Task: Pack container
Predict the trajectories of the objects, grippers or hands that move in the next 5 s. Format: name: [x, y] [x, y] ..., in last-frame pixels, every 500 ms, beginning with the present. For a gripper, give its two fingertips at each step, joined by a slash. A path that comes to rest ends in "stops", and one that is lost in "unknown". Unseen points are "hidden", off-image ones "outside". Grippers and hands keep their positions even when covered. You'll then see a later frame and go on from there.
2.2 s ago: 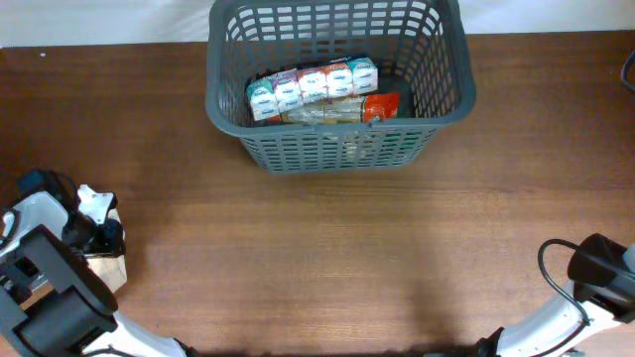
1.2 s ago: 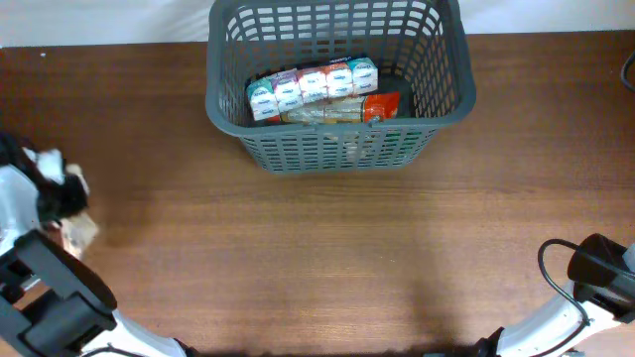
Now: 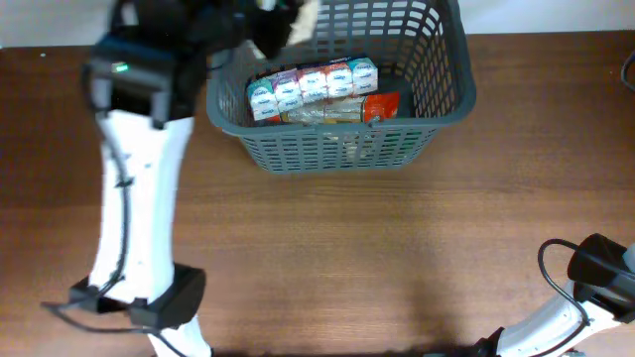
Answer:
beige and brown snack pouch: [288, 20] [315, 47] [326, 76] [334, 106] [335, 112] stops
robot's left gripper: outside [335, 43]/[335, 43] [327, 79]/[330, 81] [312, 70]/[344, 98] [275, 23]/[320, 66] [136, 87]/[222, 133] [93, 250]/[178, 266] [156, 283]/[215, 281] [167, 257]/[226, 263] [191, 213]/[246, 222] [169, 216]/[227, 225]

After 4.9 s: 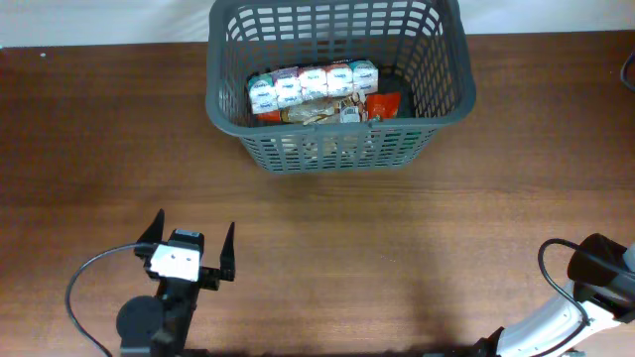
robot's right gripper: outside outside outside outside outside outside outside outside outside [559, 18]/outside [496, 155]/[570, 147]

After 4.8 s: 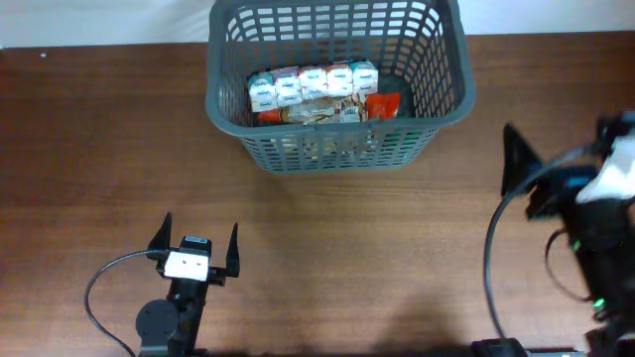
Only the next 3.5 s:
robot's right gripper: [512, 122]/[592, 114] [486, 179]/[556, 171] [472, 195]/[535, 188] [474, 201]/[537, 196] [453, 206]/[509, 197] [443, 215]/[495, 206] stops

